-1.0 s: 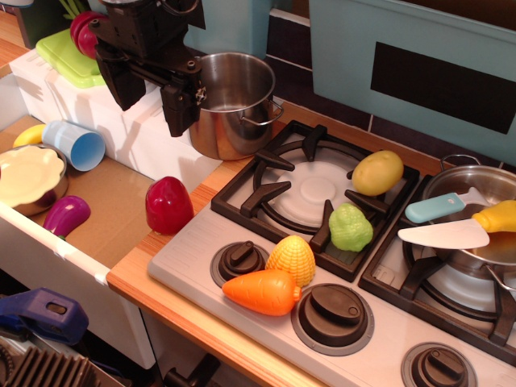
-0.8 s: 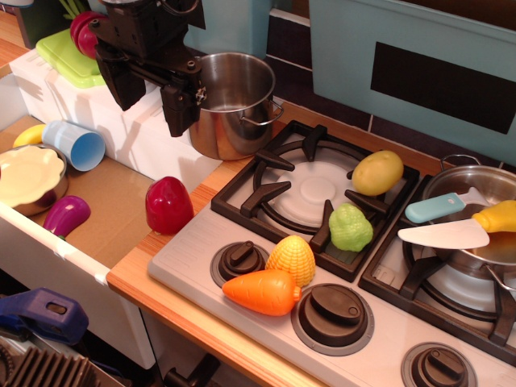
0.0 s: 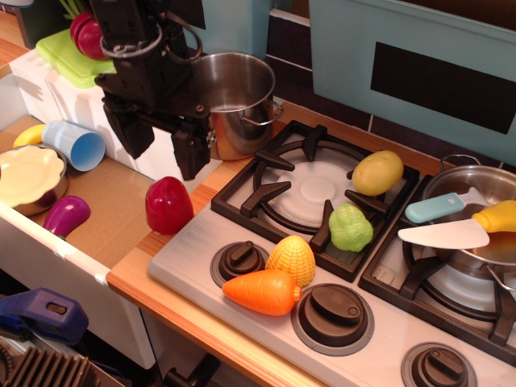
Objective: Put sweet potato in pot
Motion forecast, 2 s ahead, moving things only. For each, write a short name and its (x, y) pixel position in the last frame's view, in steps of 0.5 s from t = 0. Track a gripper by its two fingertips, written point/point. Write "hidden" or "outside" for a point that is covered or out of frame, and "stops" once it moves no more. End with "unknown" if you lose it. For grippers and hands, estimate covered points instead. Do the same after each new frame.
red toy sweet potato: (169, 206) (169, 206) (169, 206) (169, 206) (159, 184)
black robot gripper: (136, 156)/(189, 177) (142, 176)/(194, 195) (144, 199)/(192, 214) (142, 207)/(184, 220) (133, 185)/(173, 198)

